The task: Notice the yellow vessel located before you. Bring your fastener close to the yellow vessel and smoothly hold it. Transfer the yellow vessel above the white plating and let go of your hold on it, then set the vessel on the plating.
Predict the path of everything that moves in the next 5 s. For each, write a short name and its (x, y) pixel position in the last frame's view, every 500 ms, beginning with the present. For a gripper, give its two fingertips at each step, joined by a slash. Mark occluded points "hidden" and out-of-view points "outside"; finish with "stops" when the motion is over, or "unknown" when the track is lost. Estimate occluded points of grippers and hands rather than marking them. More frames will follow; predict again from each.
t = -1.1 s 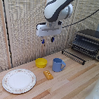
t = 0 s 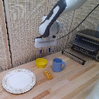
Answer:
yellow bowl: (41, 63) (41, 63) (41, 63) (41, 62) (40, 60) (38, 57) (33, 51) (25, 54) (16, 63) (17, 71) (18, 78)
gripper: (50, 51)/(42, 53) (51, 57)/(44, 58) (50, 61)/(43, 63) (49, 62)/(44, 63) (46, 61)/(46, 62) (44, 57)/(44, 57) (39, 51)/(39, 51) (32, 54)/(32, 54) (23, 62)/(23, 62) (21, 70)/(21, 70) (24, 76)/(24, 76)

